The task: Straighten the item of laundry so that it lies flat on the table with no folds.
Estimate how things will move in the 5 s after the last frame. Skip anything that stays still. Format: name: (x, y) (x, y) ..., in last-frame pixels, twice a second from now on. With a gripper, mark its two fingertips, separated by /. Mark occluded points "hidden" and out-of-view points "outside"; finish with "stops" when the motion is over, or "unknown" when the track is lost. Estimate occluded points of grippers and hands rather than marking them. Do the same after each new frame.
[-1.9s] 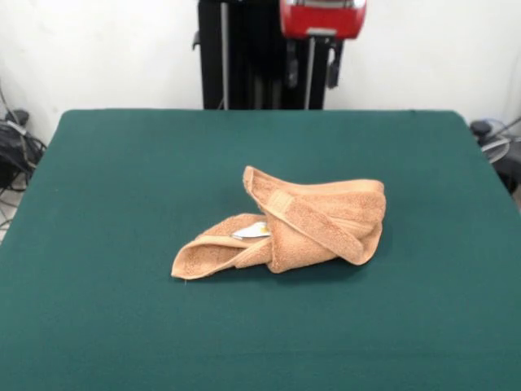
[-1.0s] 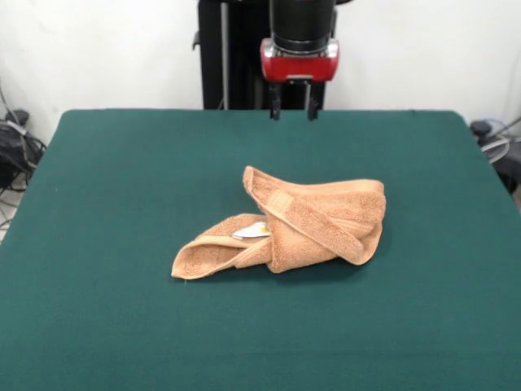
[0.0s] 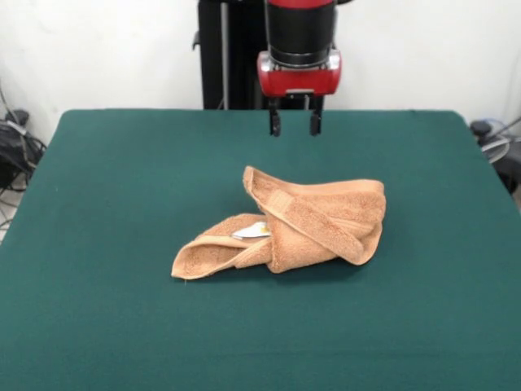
gripper: (312, 134)/(283, 136) (310, 131)/(280, 133) (306, 146)/(275, 148) (298, 161)/(269, 163) (301, 164)/(272, 166) (299, 162)/(269, 163) (295, 162)/(264, 164) (288, 172)/(257, 173) (289, 186)/(259, 188) (287, 189)/(256, 192) (284, 179)/(251, 182)

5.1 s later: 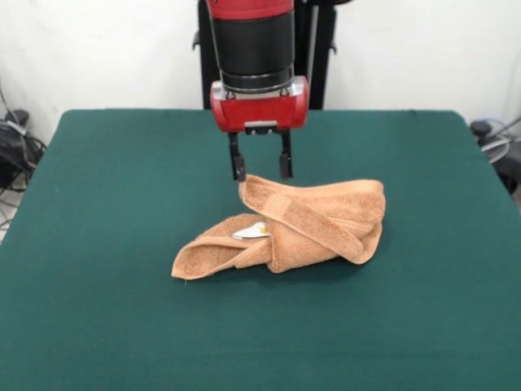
orange towel: (291, 229) (291, 229) (291, 229) (291, 229) (291, 229) (291, 229) (292, 229) (293, 231) (292, 230) (282, 224) (274, 204)
gripper: (284, 178)/(250, 181) (281, 183)/(247, 186) (278, 191)/(245, 193) (269, 193)/(236, 196) (271, 206)/(239, 209) (283, 210)/(252, 214) (268, 210)/(268, 210) (266, 212)/(266, 212) (267, 205)/(267, 205) (260, 169)/(260, 169) (260, 132)/(260, 132)

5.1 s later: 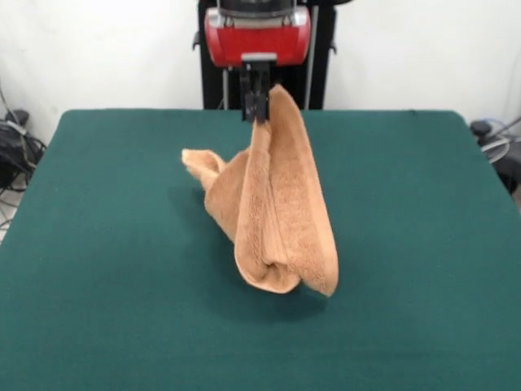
orange towel: (273, 200) (283, 165) (284, 164) (279, 156) (279, 147) (281, 140) (326, 133) (356, 126) (367, 126) (391, 120) (386, 124)
gripper: (259, 124)/(259, 124) (254, 79)/(254, 79) (252, 61)/(252, 61) (253, 42)/(253, 42) (246, 34)/(246, 34) (261, 24)/(261, 24) outside outside outside outside outside

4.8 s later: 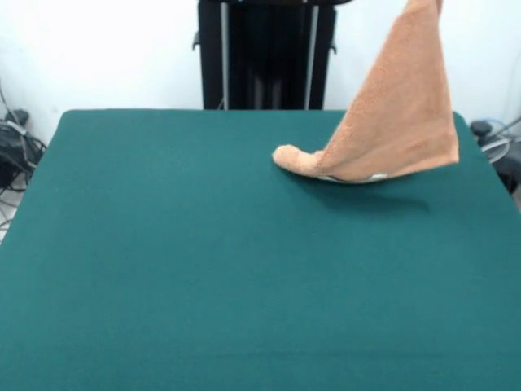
orange towel: (393, 116) (376, 136) (354, 171) (347, 194) (345, 202) stops
gripper: outside outside (334, 62)/(334, 62) (323, 100)/(323, 100) (311, 84)/(311, 84) (268, 65)/(268, 65) (266, 65)/(266, 65) (341, 55)/(337, 55) (364, 54)/(331, 57) (373, 82)/(341, 87) (366, 100)/(336, 106)

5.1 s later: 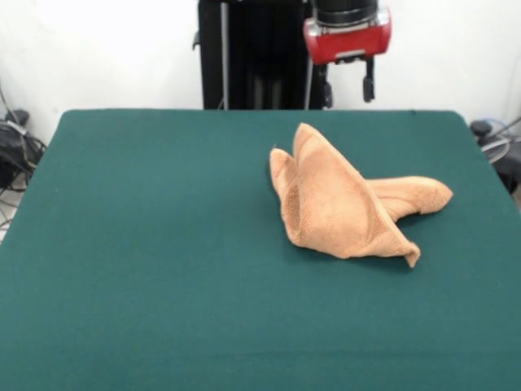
gripper: (365, 101)/(336, 106) (330, 102)/(300, 106) (341, 107)/(311, 111) (359, 107)/(330, 112) (361, 113)/(333, 118) (363, 115)/(336, 121) (341, 115)/(313, 119) (337, 119)/(309, 123) (344, 130)/(317, 135) (345, 136)/(317, 141) (347, 142)/(320, 146)

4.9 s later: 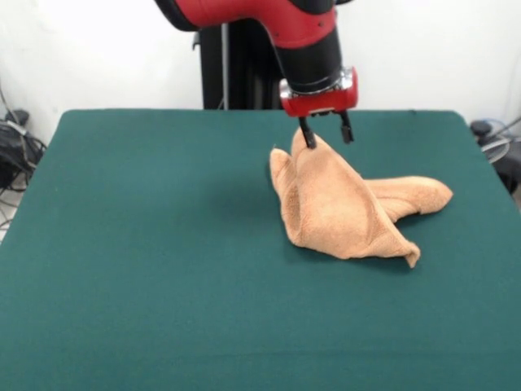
gripper: (347, 142)/(320, 147) (348, 144)/(321, 149) (352, 147)/(326, 152) (356, 149)/(330, 155) (356, 148)/(329, 154) (351, 149)/(324, 154) (353, 156)/(326, 161) (353, 159)/(328, 164) (340, 162)/(340, 162) (336, 161)/(331, 162) (342, 159)/(314, 164)

